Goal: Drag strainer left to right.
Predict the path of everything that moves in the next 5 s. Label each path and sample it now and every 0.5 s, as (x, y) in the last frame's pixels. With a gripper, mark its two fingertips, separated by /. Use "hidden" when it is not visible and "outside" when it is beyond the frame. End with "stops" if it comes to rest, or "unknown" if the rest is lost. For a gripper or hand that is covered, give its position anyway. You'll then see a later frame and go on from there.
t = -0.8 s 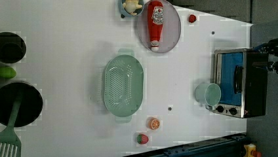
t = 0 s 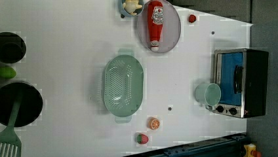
green oval strainer: (123, 86) (123, 86) (123, 86) (123, 86) (123, 86) (123, 86) (125, 87) (133, 87) (148, 83) (162, 80) (173, 80)
robot gripper: outside (185, 89)/(203, 106) (140, 90)/(152, 108) (121, 85)/(129, 107) (123, 81)/(129, 102) (125, 77)/(128, 97) (128, 76)/(131, 97) (138, 78)/(140, 98) (153, 75)/(155, 94) (166, 72)/(167, 90) (176, 72)/(177, 89)

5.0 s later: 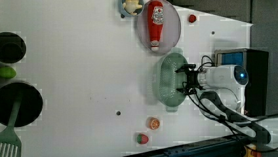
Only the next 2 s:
green oval strainer: (172, 80) (181, 81) (189, 82) stops
robot gripper: (175, 72)/(176, 89) (183, 73)/(184, 90) (191, 74)/(192, 91) (190, 74)/(193, 91) (194, 71)/(202, 86)

